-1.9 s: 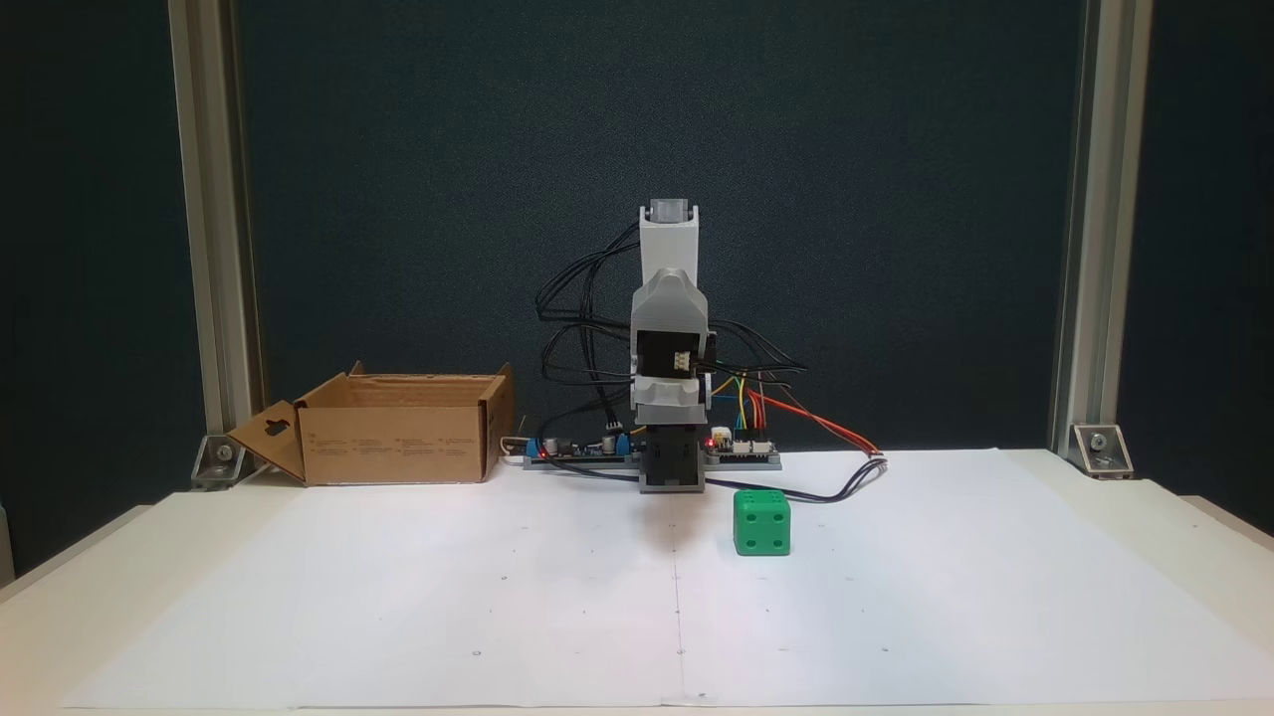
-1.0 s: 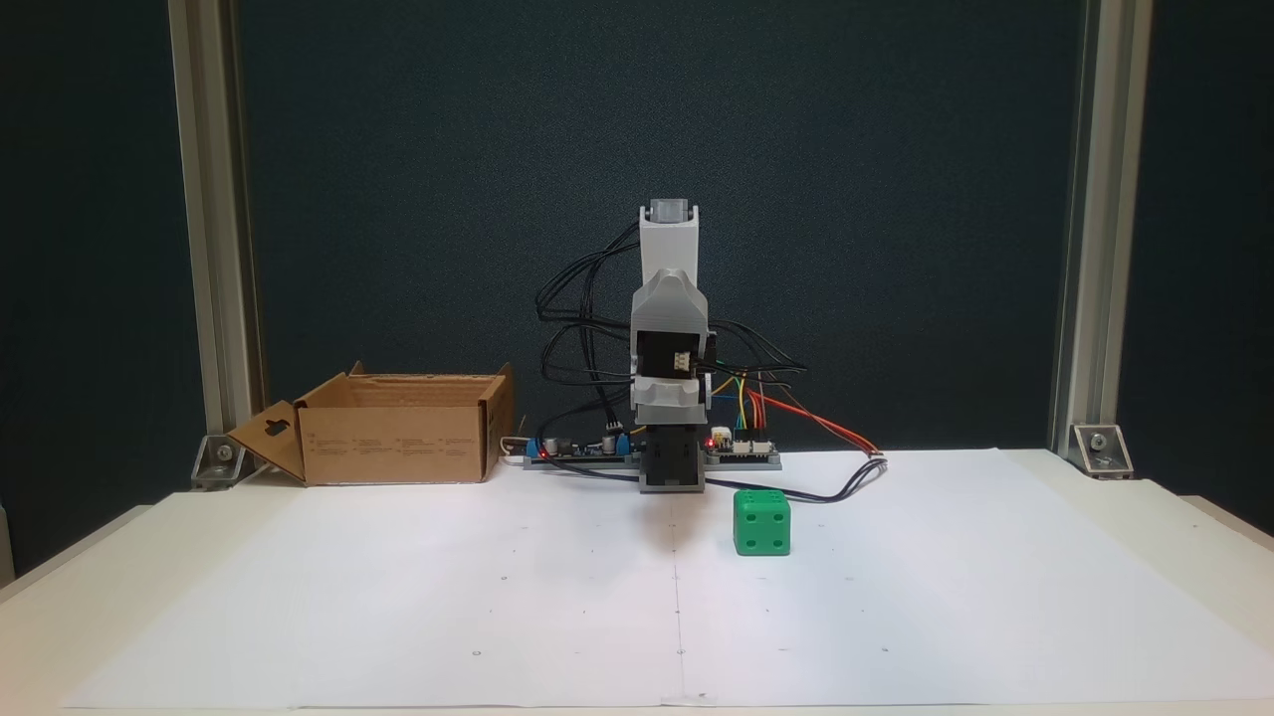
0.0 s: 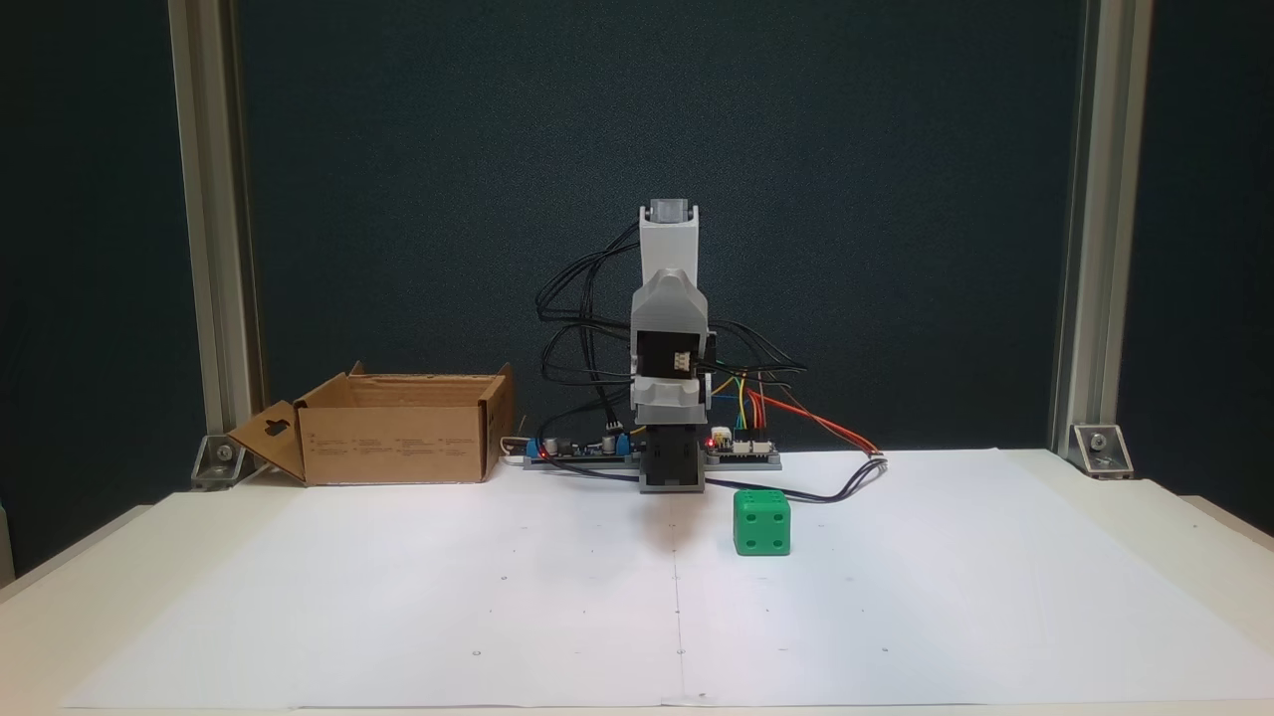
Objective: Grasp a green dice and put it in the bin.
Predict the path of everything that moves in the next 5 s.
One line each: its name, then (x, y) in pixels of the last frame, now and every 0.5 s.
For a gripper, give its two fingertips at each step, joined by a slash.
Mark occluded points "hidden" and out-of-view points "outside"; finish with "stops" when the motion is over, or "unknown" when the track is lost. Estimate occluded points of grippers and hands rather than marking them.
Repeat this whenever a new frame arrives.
gripper: (676, 276)/(675, 363) (674, 295)/(673, 382) (667, 409)/(667, 472) (661, 328)/(670, 377) (705, 339)/(711, 352) (733, 371)/(737, 370) (750, 412)/(753, 401) (756, 437)/(758, 421) (746, 481)/(750, 458) (762, 502)/(765, 478) (762, 531)/(765, 501)

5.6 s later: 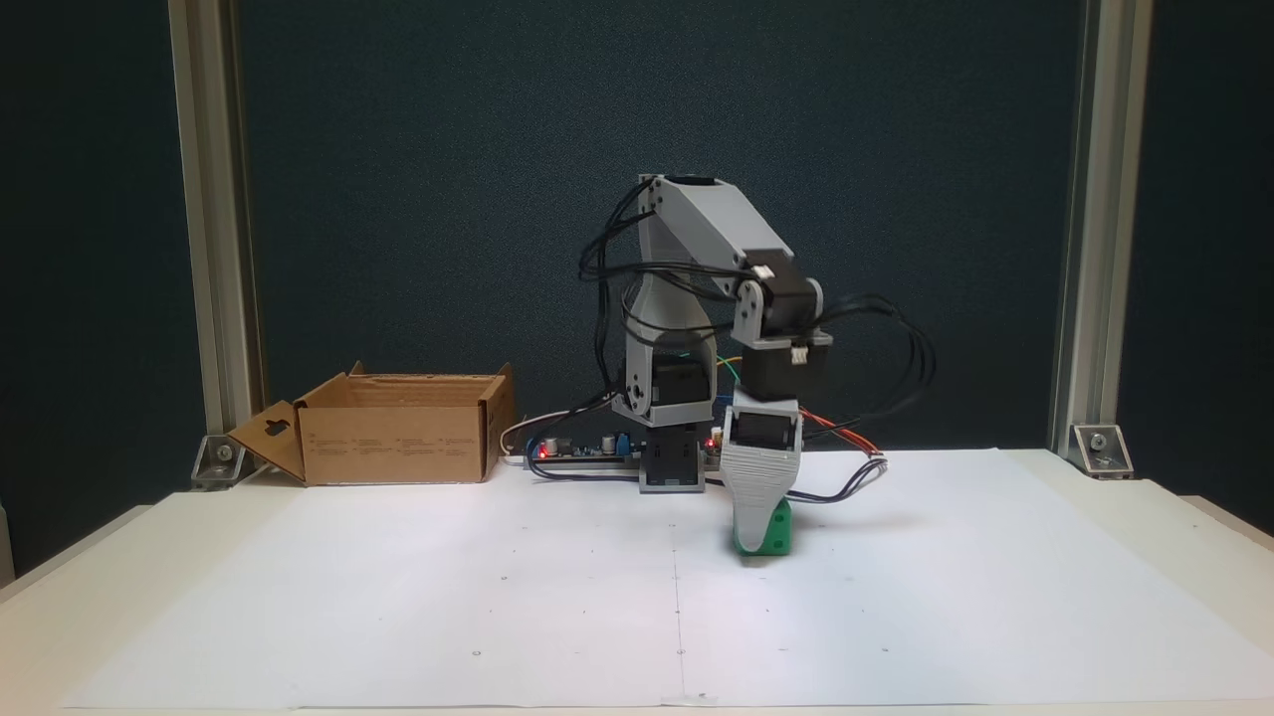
green dice: (760, 523) (760, 523) (760, 523) (746, 503) (682, 438) (538, 308) (462, 312) (430, 384) hidden hidden hidden
gripper: (765, 562)/(767, 527) (772, 575)/(772, 540) (769, 575)/(770, 541) (768, 565)/(769, 547) (710, 466)/(724, 457) (490, 332)/(525, 339) (422, 324)/(456, 330) (401, 391)/(430, 394) (363, 393)/(421, 401) (318, 285)/(391, 322) (563, 303)/(593, 356)

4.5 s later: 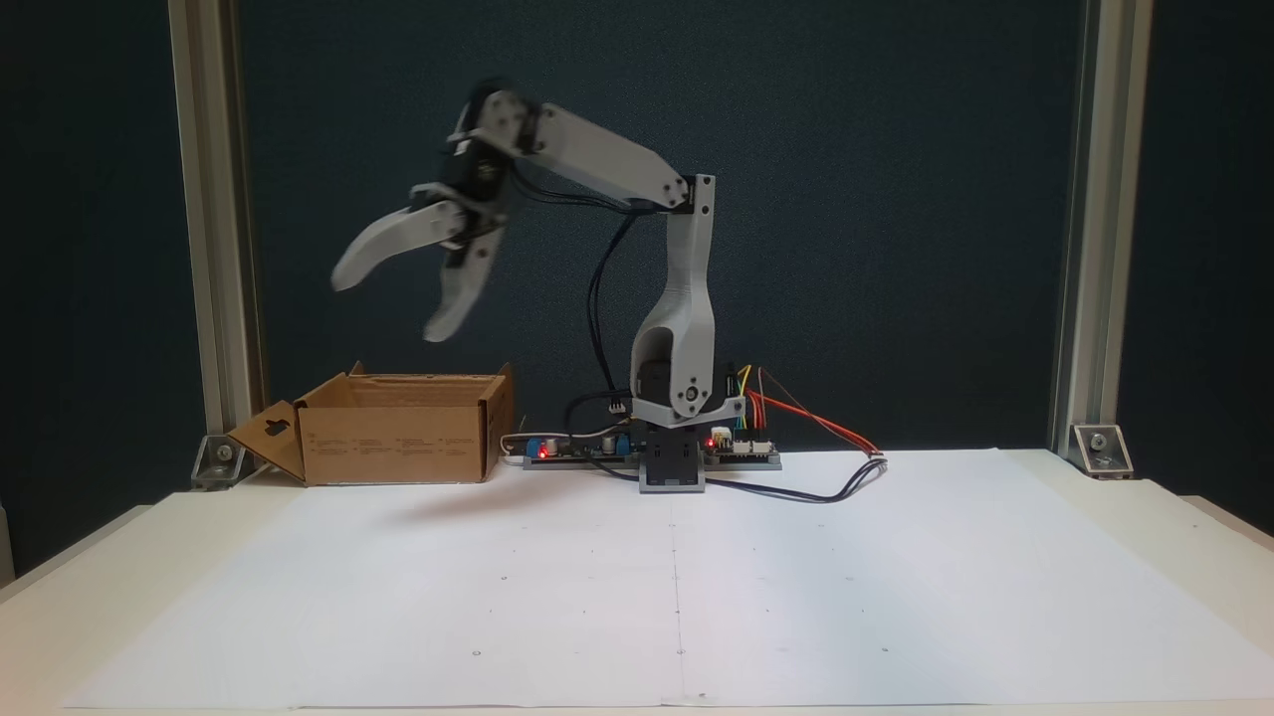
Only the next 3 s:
gripper: (318, 285)/(391, 322) (563, 303)/(593, 356) (649, 296)/(658, 374) (659, 279)/(665, 370) (661, 279)/(666, 370) (664, 325)/(669, 410) (662, 313)/(668, 399)

